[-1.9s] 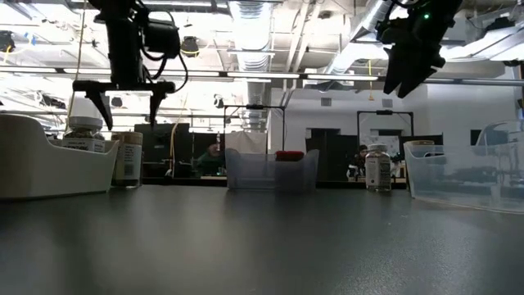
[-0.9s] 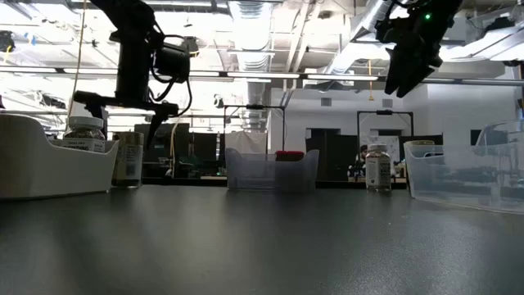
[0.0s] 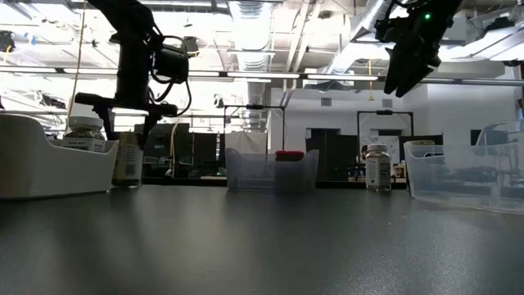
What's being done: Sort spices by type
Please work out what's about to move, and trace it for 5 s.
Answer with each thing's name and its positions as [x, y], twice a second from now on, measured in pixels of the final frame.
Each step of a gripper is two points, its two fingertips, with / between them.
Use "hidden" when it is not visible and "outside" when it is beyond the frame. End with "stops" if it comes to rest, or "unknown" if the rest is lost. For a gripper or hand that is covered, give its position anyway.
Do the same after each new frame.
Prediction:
glass spice jar with tan lid: [126, 160] [135, 159] [143, 158] [151, 157] [169, 156] [187, 155] [206, 154] [207, 153] [202, 153] stops
robot's left gripper: [115, 147]/[142, 150] [132, 150]/[149, 148] [147, 149]/[141, 146] [162, 147]/[136, 145] [179, 140]/[148, 142] [211, 139]/[183, 139] [215, 141]/[184, 141] [221, 140]/[193, 139] [214, 140]/[183, 137] stops

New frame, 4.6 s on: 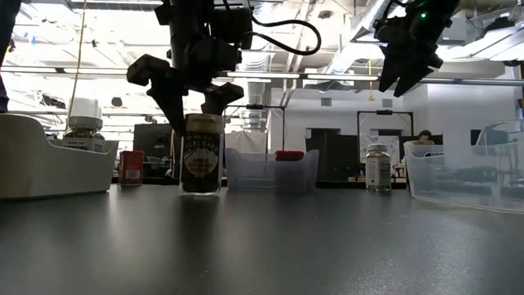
robot's left gripper: [215, 141]/[184, 139] [217, 141]/[181, 139] [220, 128]/[190, 126] [198, 122]/[172, 111] [176, 79]/[148, 61] [144, 61]/[120, 39] [144, 63]/[118, 41] [146, 72]/[121, 53] [148, 77]/[122, 59] stops
robot's right gripper: [380, 91]/[396, 96] [380, 91]/[396, 96] [372, 90]/[386, 96] [345, 59]/[351, 75] [296, 39]/[301, 61] [216, 68]/[230, 83] [202, 112]/[217, 121] [204, 98]/[219, 109] [203, 78]/[218, 92] [212, 89]/[230, 104] [213, 99]/[224, 108]

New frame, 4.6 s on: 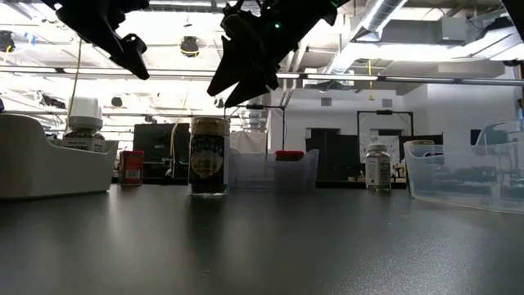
glass spice jar with tan lid: [210, 157] [210, 157] [210, 157] [210, 157] [211, 157] [211, 157] [211, 156] [216, 145] [273, 99] [387, 81] [450, 91]
robot's right gripper: [213, 90]/[230, 104] [213, 98]/[225, 108] [201, 98]/[215, 111] [205, 114]/[218, 125] [206, 121]/[218, 131] [209, 122]/[220, 134] [203, 139]/[214, 150] [202, 133]/[212, 144] [260, 78]/[266, 93] [382, 50]/[381, 69] [448, 73]/[443, 93]

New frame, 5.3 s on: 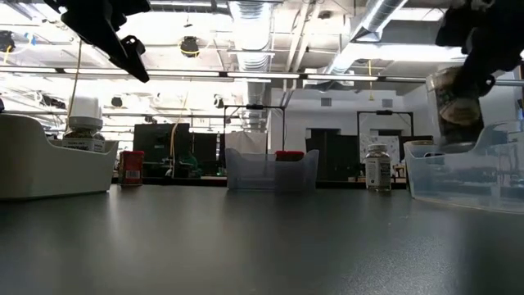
glass spice jar with tan lid: [455, 110] [456, 136] [458, 153] [459, 155] [455, 156] stops
robot's right gripper: [451, 91]/[444, 110] [448, 125]/[442, 137] [456, 139]/[446, 149] [455, 139]/[444, 148] [449, 140]/[441, 148] [451, 140]/[441, 148] [452, 139]/[440, 149] [449, 105]/[437, 122] [454, 69]/[442, 91] [455, 65]/[439, 86] [444, 53]/[431, 78]

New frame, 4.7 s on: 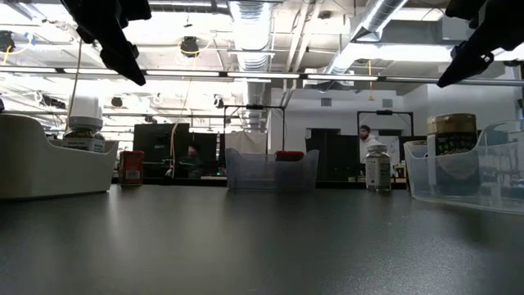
robot's left gripper: [145, 83]/[133, 62] [153, 82]/[142, 63] [180, 90]/[185, 81] [180, 79]/[179, 71] [163, 86]/[165, 78] [163, 88]/[164, 82] stops
robot's right gripper: [454, 65]/[439, 86] [429, 46]/[421, 72] [373, 42]/[386, 68] [342, 42]/[359, 64] [364, 78]/[389, 83] [396, 116]/[426, 114] [403, 145]/[434, 143] [401, 151]/[431, 149] [400, 151]/[431, 149] [406, 165]/[437, 160] [409, 165]/[435, 161]

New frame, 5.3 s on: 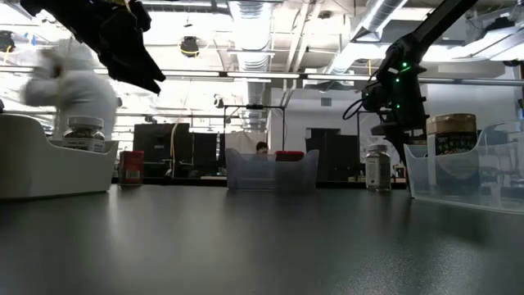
glass spice jar with tan lid: [421, 166] [428, 134] [434, 75] [455, 34] [495, 32] [517, 68] [522, 116] [521, 144] [518, 151] [519, 152] [522, 152]
robot's right gripper: [411, 164]/[436, 161] [418, 132]/[444, 130] [417, 63]/[446, 70] [438, 20]/[462, 38] [485, 10]/[508, 31] [519, 62]/outside [517, 110]/outside [515, 142]/outside [502, 151]/outside [494, 145]/outside [509, 144]/outside

